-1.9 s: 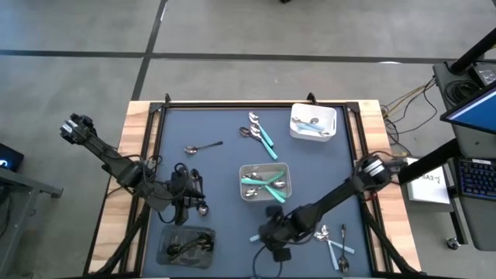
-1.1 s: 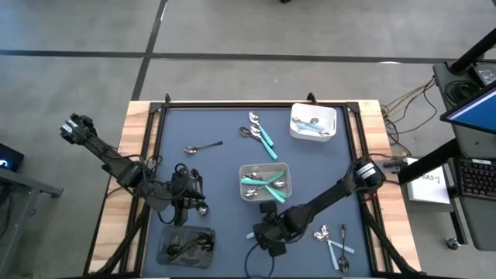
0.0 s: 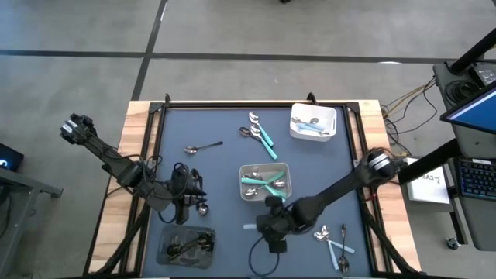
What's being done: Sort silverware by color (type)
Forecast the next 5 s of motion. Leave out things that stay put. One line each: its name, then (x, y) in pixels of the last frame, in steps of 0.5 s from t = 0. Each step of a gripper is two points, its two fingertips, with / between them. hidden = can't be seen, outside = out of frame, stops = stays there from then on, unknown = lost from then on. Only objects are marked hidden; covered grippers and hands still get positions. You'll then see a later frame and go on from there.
light blue handled spoon: (267, 225) hidden (316, 119) (315, 120) (314, 121) stops
black metal spoon: (201, 147) (201, 147) (201, 147) (201, 147) (201, 147) (201, 148) (201, 149) (201, 150) (205, 165) (188, 224) (188, 241)
robot's left gripper: (206, 195)/(206, 199) (211, 181)/(212, 185) (213, 161)/(215, 164) (203, 147)/(206, 149) (204, 151)/(206, 154) (205, 144)/(207, 147) (203, 147)/(205, 149) (204, 147)/(204, 147) (214, 162)/(214, 162) (188, 230)/(188, 230) (183, 245)/(184, 246)
robot's right gripper: (263, 225)/(263, 224) (285, 160)/(285, 159) (315, 122)/(315, 122) (313, 116)/(316, 112) (310, 110)/(313, 105) (309, 108)/(312, 104) (308, 106)/(311, 103) (307, 106)/(311, 102) (307, 106)/(311, 102) (307, 106)/(310, 102) (301, 104)/(304, 101)

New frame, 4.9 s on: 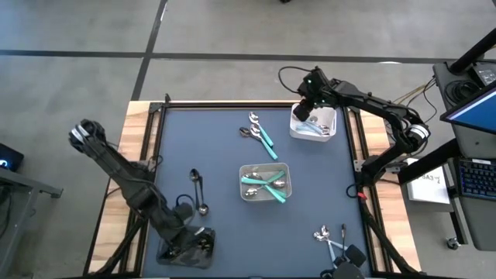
black metal spoon: (195, 187) (195, 187) (195, 187) (195, 187) (197, 187) (201, 179) (211, 152) (222, 120) (228, 106) stops
robot's left gripper: (184, 244)/(185, 244) (187, 240)/(189, 242) (193, 198)/(197, 199) (196, 187)/(200, 188) (195, 189)/(197, 189) (197, 182)/(197, 182) (213, 155)/(213, 155) (225, 117)/(225, 117) (228, 107)/(228, 107) stops
robot's right gripper: (301, 104)/(304, 101) (302, 105)/(305, 102) (301, 105)/(305, 102) (301, 105)/(305, 102) (302, 105)/(305, 102) (303, 108)/(306, 105) (285, 116)/(287, 114) (263, 117)/(265, 115) (247, 117)/(250, 116) (234, 124)/(238, 121) (232, 123)/(235, 121)

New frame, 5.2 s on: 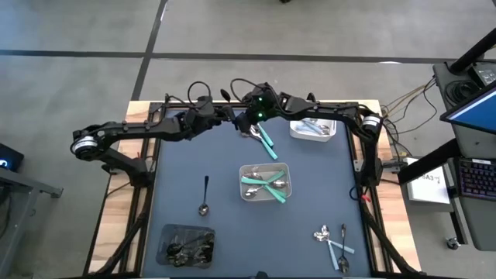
black metal spoon: (230, 107) (232, 107) (237, 105) (252, 99) (269, 101) (263, 116) (256, 126) (247, 130) (238, 133) (232, 132) (224, 128)
robot's left gripper: (232, 108)/(232, 108) (233, 108)/(233, 108) (235, 109)/(235, 109) (237, 112)/(238, 112) (239, 117)/(239, 117) (224, 136)/(225, 137) (221, 183)/(221, 183) (223, 193)/(222, 196) (216, 193)/(214, 195) (216, 191)/(214, 193) (224, 158)/(223, 161)
robot's right gripper: (232, 122)/(234, 121) (233, 121)/(233, 121) (240, 117)/(240, 117) (249, 115)/(249, 115) (282, 115)/(282, 115) (277, 128)/(277, 128) (273, 134)/(273, 134) (262, 136)/(262, 136) (250, 146)/(250, 146) (244, 142)/(244, 142) (240, 140)/(240, 140)

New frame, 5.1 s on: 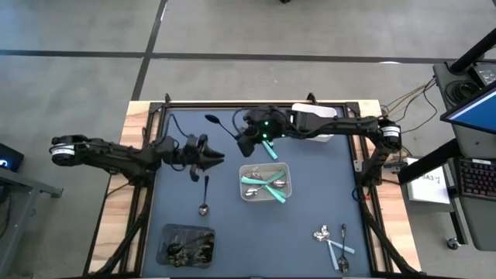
black metal spoon: (222, 127) (217, 110) (221, 104) (223, 101) (224, 101) (222, 100) (222, 102) (222, 98) (216, 146) (187, 201) (189, 227)
robot's left gripper: (224, 156)/(224, 159) (223, 120)/(224, 124) (226, 108)/(227, 111) (224, 100)/(227, 105) (225, 99)/(228, 103) (226, 99)/(228, 103) (227, 101)/(227, 101) (227, 101)/(227, 101) (218, 151)/(218, 151) (185, 205)/(185, 205) (184, 233)/(184, 233)
robot's right gripper: (236, 137)/(236, 137) (228, 122)/(228, 122) (233, 111)/(233, 111) (235, 111)/(235, 111) (235, 111)/(235, 111) (233, 111)/(233, 111) (233, 111)/(233, 111) (233, 115)/(234, 113) (246, 126)/(249, 121) (249, 138)/(251, 135) (256, 156)/(258, 153)

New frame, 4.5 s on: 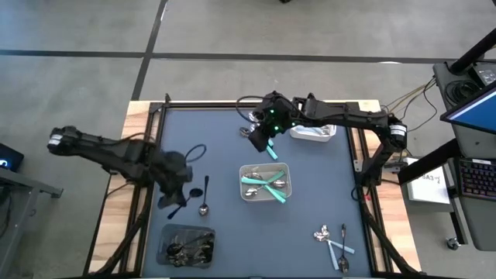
black metal spoon: (187, 201) (189, 227) (192, 248) (193, 249) stops
black metal spoon: (205, 198) (205, 198) (205, 198) (205, 198) (205, 198) (205, 198) (204, 197) (205, 192) (203, 208) (199, 229) hidden
robot's left gripper: (185, 205)/(185, 205) (184, 233)/(184, 233) (191, 251)/(192, 254) (202, 229)/(203, 234) (201, 205)/(204, 209) (205, 196)/(208, 198) (203, 193)/(207, 195) (203, 192)/(203, 192) (217, 192)/(217, 192) (187, 250)/(187, 250) (182, 249)/(183, 251)
robot's right gripper: (249, 138)/(251, 135) (256, 156)/(258, 153) (269, 169)/(271, 166) (281, 169)/(282, 166) (280, 167)/(281, 164) (273, 162)/(274, 159) (273, 162)/(274, 158) (273, 162)/(274, 158) (273, 162)/(274, 158) (280, 169)/(282, 166) (291, 188)/(293, 184)

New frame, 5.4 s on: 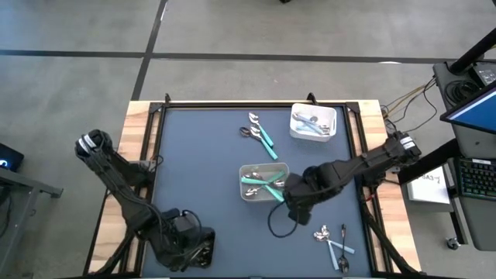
light blue handled spoon: (330, 246) (330, 246) (330, 246) (330, 246) (330, 246) (330, 246) (326, 235) (318, 191) (319, 130) (310, 119) (309, 120)
robot's left gripper: (190, 241)/(191, 245) (210, 211)/(211, 216) (205, 194)/(206, 198) (206, 168)/(207, 172) (203, 159)/(204, 162) (203, 157)/(204, 161) (202, 156)/(203, 160) (204, 155)/(205, 159) (206, 142)/(208, 145) (210, 134)/(212, 137) (210, 138)/(212, 141)
robot's right gripper: (301, 201)/(303, 197) (318, 214)/(321, 211) (314, 238)/(318, 236) (327, 245)/(331, 245) (329, 249)/(333, 249) (330, 246)/(333, 246) (326, 246)/(326, 246) (311, 194)/(311, 194) (323, 126)/(323, 125) (316, 110)/(319, 108) (313, 149)/(317, 147)

